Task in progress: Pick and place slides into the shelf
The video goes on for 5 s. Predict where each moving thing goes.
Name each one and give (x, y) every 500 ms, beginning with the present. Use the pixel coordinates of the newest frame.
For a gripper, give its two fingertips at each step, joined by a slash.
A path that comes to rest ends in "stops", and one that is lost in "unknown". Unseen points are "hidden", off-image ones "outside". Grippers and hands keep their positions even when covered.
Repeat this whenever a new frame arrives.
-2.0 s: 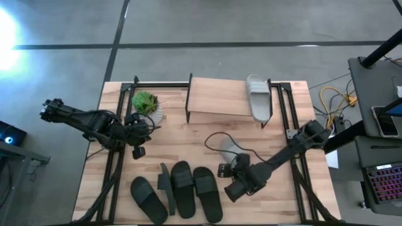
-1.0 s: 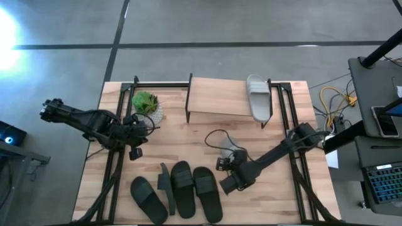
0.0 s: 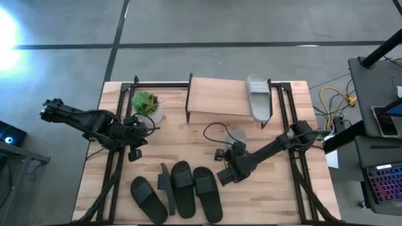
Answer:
light grey slide: (236, 155) (237, 145) (237, 124) (236, 100) (233, 95) (236, 96) (238, 96) stops
robot's right gripper: (229, 149)/(229, 149) (222, 152)/(222, 152) (230, 114)/(230, 114) (226, 90)/(226, 90) (224, 91)/(224, 91) (227, 91)/(228, 91) (233, 90)/(233, 90) (232, 89)/(236, 90) (229, 98)/(236, 97) (223, 126)/(230, 123) (211, 170)/(216, 165)

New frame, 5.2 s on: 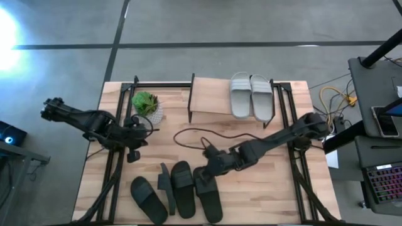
black slide: (167, 188) (167, 188) (167, 188) (167, 188) (167, 188) (169, 189) (171, 186) (168, 167) (168, 166) stops
robot's left gripper: (147, 144)/(147, 144) (143, 152)/(143, 152) (143, 162)/(143, 162) (146, 177)/(146, 177) (154, 182)/(154, 182) (164, 188)/(164, 188) (162, 190)/(162, 190) (154, 186)/(154, 186) (149, 181)/(149, 181) (147, 178)/(147, 178) (147, 178)/(147, 178)
robot's right gripper: (197, 174)/(202, 169) (202, 188)/(208, 184) (185, 191)/(192, 190) (163, 190)/(169, 190) (158, 194)/(163, 194) (160, 193)/(165, 194) (168, 178)/(173, 179) (160, 160)/(165, 162) (163, 156)/(167, 158) (164, 150)/(166, 152) (164, 151)/(164, 151)

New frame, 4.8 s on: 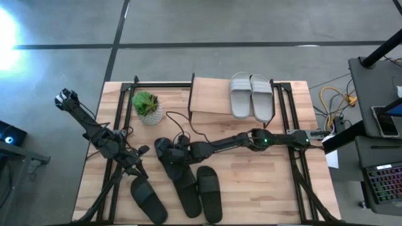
black slide: (169, 159) (176, 165) (205, 145) (215, 112) (214, 102) (209, 101) (209, 98) (210, 96) (211, 95) (213, 95) (217, 95)
robot's right gripper: (166, 148)/(166, 148) (173, 158)/(173, 158) (205, 134)/(205, 134) (213, 101)/(213, 101) (209, 88)/(209, 89) (208, 92)/(208, 92) (208, 89)/(208, 89) (209, 86)/(210, 87) (209, 87)/(209, 87) (213, 86)/(213, 87) (218, 85)/(218, 85)

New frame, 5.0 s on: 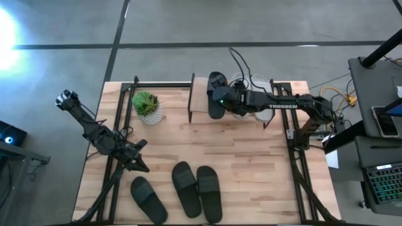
robot's left gripper: (148, 171)/(148, 171) (149, 171)/(149, 171) (149, 171)/(149, 171) (149, 171)/(149, 171) (148, 171)/(148, 171) (148, 171)/(148, 171) (147, 170)/(147, 170) (146, 168)/(146, 168) (146, 168)/(146, 168) (142, 169)/(142, 169) (143, 164)/(143, 164)
robot's right gripper: (218, 85)/(218, 85) (221, 84)/(221, 85) (221, 84)/(222, 85) (217, 78)/(219, 82) (218, 84)/(221, 88) (214, 86)/(217, 90) (218, 92)/(220, 96) (214, 98)/(217, 102) (184, 147)/(186, 150) (193, 141)/(196, 144) (221, 101)/(224, 104)

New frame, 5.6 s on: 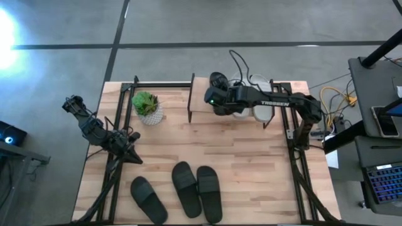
black slide: (220, 94) (220, 93) (219, 92) (216, 100) (210, 121) (203, 143) (217, 136) stops
robot's right gripper: (218, 87)/(220, 91) (221, 84)/(222, 88) (218, 82)/(219, 84) (211, 80)/(211, 80) (203, 116)/(203, 116) (198, 135)/(198, 135) (213, 129)/(213, 129) (211, 127)/(213, 129) (215, 138)/(222, 142) (207, 154)/(212, 157) (202, 144)/(203, 144)

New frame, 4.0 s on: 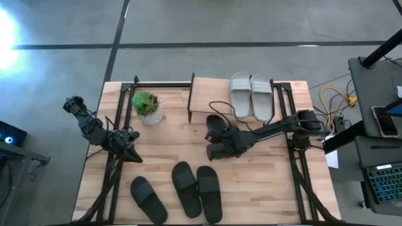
robot's left gripper: (143, 163)/(143, 163) (143, 162)/(143, 162) (143, 162)/(143, 162) (143, 162)/(143, 162) (143, 162)/(143, 162) (143, 162)/(143, 162) (137, 171)/(137, 171) (151, 180)/(151, 180) (147, 194)/(147, 194) (143, 205)/(143, 205) (145, 203)/(149, 207)
robot's right gripper: (215, 138)/(222, 142) (207, 154)/(212, 157) (202, 144)/(203, 144) (211, 134)/(211, 134) (213, 130)/(213, 130) (174, 164)/(177, 164) (179, 186)/(185, 188) (213, 186)/(220, 185) (222, 184)/(229, 181) (226, 183)/(234, 179) (226, 182)/(234, 179)

